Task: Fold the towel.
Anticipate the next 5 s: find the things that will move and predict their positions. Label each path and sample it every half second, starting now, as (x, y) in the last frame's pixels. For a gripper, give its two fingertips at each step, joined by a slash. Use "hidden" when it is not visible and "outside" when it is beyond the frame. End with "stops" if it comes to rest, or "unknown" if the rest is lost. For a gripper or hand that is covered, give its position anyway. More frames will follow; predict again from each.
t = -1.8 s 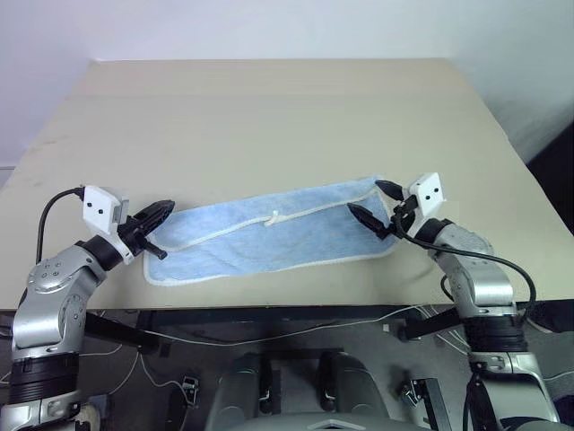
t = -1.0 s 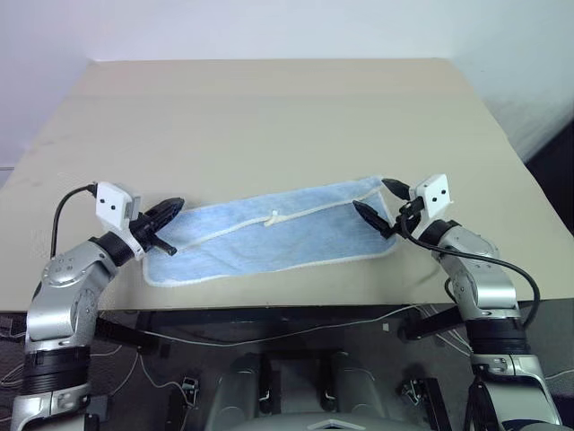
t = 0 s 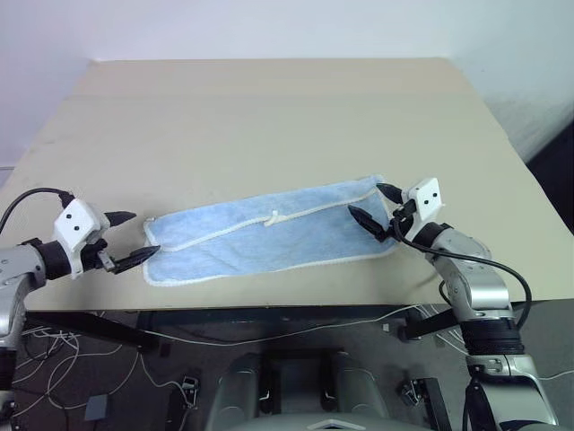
left gripper: (136, 215)/(160, 248) (156, 217)/(163, 258) (170, 211)/(171, 251) (166, 202)/(167, 243) (167, 203)/(166, 245) (170, 222)/(169, 242) (172, 230)/(172, 236) (172, 226)/(174, 232) (168, 222)/(170, 226) (172, 223)/(175, 235) (175, 226)/(178, 237)
right gripper: (376, 185)/(348, 206) (379, 194)/(350, 212) (383, 190)/(352, 209) (383, 189)/(352, 207) (382, 189)/(351, 207) (382, 189)/(351, 207) (386, 179)/(355, 202) (389, 176)/(370, 210) (383, 163)/(370, 198) stops

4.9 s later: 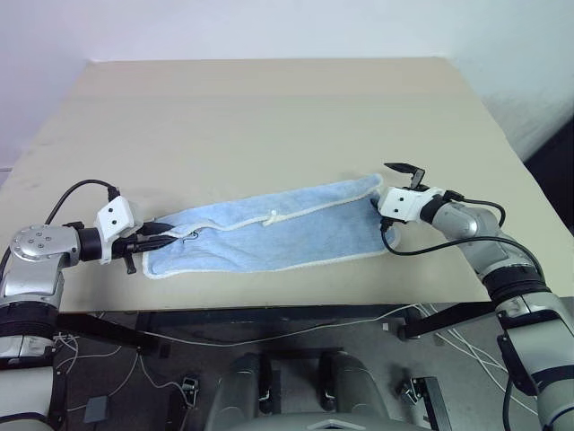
light blue towel: (272, 231) (272, 230) (273, 230) (275, 202) (279, 154) (284, 158) (288, 210) (285, 213) (283, 211) stops
left gripper: (175, 226)/(178, 238) (174, 223)/(177, 231) (173, 219)/(177, 224) (168, 182)/(172, 186) (160, 120)/(164, 124) (156, 139)/(160, 143) (164, 221)/(168, 226) (167, 218)/(170, 223) (173, 202)/(182, 209) (151, 185)/(176, 198) (140, 182)/(172, 198)
right gripper: (384, 163)/(370, 198) (378, 167)/(369, 196) (372, 170)/(368, 194) (382, 149)/(382, 155) (403, 101)/(403, 107) (424, 125)/(424, 132) (431, 206)/(431, 212) (414, 192)/(413, 199) (393, 174)/(390, 185) (411, 150)/(394, 177) (427, 166)/(398, 188)

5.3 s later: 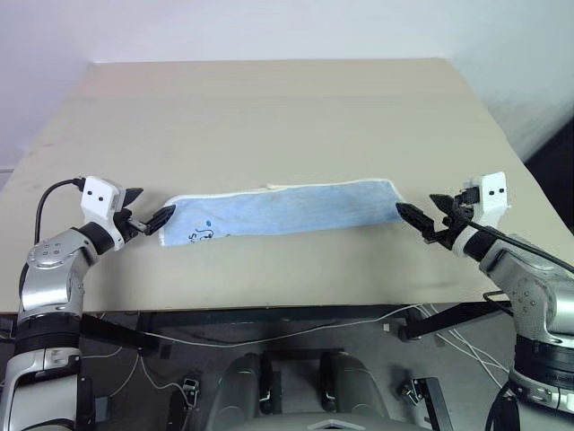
light blue towel: (282, 210) (282, 210) (282, 210) (283, 210) (318, 209) (312, 208) (298, 211) stops
left gripper: (143, 189)/(176, 206) (173, 176)/(202, 199) (220, 199)/(240, 230) (226, 206)/(246, 237) (235, 212)/(254, 242) (239, 214)/(257, 243) (239, 219)/(259, 249) (235, 227)/(257, 253) (231, 238)/(257, 249) (233, 246)/(252, 244) (230, 234)/(236, 222)
right gripper: (430, 196)/(396, 204) (385, 220)/(374, 207) (386, 220)/(380, 189) (388, 209)/(385, 198) (428, 196)/(426, 191) (380, 180)/(377, 182) (335, 215)/(333, 219) (361, 199)/(339, 223) (348, 186)/(341, 193) (339, 183)/(336, 186) (341, 164)/(338, 167)

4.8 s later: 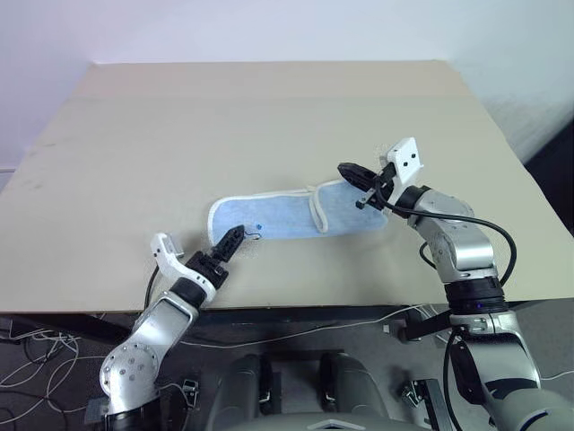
left gripper: (236, 239)/(243, 225) (222, 226)/(226, 216) (212, 232)/(216, 216) (206, 244)/(215, 220) (206, 246)/(213, 229) (206, 248)/(211, 239) (205, 250)/(210, 241) (209, 248)/(218, 222) (220, 240)/(227, 215) (223, 228)/(227, 216) (206, 225)/(209, 219)
right gripper: (340, 163)/(337, 167) (342, 164)/(340, 168) (344, 165)/(341, 168) (343, 167)/(340, 170) (343, 171)/(341, 173) (344, 174)/(341, 177) (343, 178)/(341, 181) stops

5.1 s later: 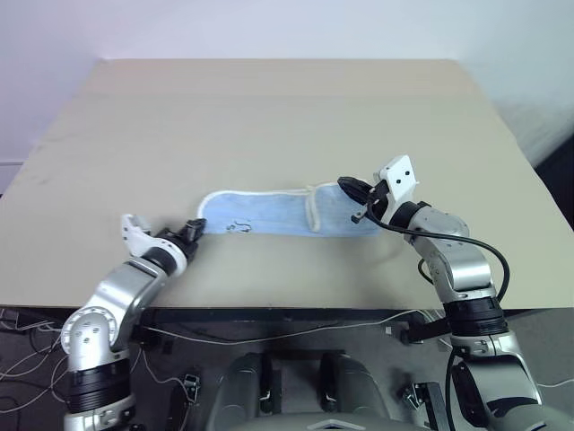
light blue towel: (291, 212) (240, 200) (274, 197) (284, 205) (285, 206) (285, 206) (284, 206) (283, 206) (282, 206) (278, 205) (304, 187)
left gripper: (203, 224)/(205, 219) (143, 182)/(145, 177) (266, 163)/(269, 159) (317, 202)/(319, 199) (295, 169)/(299, 166) (259, 176)/(262, 178) (256, 183)/(259, 185) (222, 199)/(225, 200) (219, 206)/(222, 208) (223, 209)/(226, 211) (226, 209)/(228, 211)
right gripper: (340, 177)/(337, 181) (339, 178)/(336, 181) (337, 175)/(335, 178) (346, 175)/(343, 179) (346, 173)/(343, 176) (316, 165)/(313, 168) (307, 194)/(305, 197) (317, 200)/(315, 198) (309, 212)/(305, 206) (297, 214)/(293, 208) (325, 193)/(321, 188)

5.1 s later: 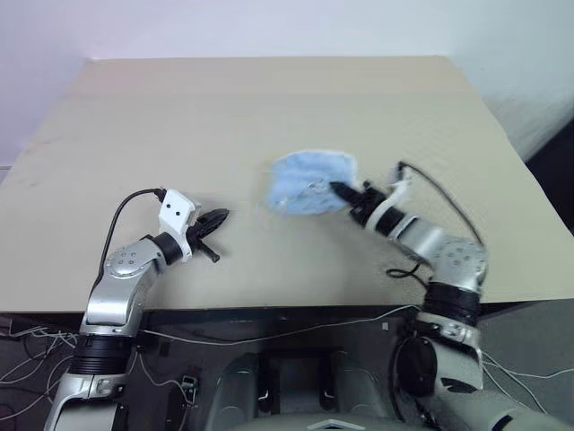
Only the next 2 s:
light blue towel: (310, 182) (462, 155) (476, 183) stops
left gripper: (227, 209)/(229, 211) (243, 207)/(245, 209) (248, 208)/(251, 210) (241, 202)/(244, 204) (231, 198)/(233, 199)
right gripper: (333, 188)/(329, 183) (471, 168)/(469, 162) (478, 199)/(471, 195) (467, 186)/(445, 188) (430, 179)/(398, 185)

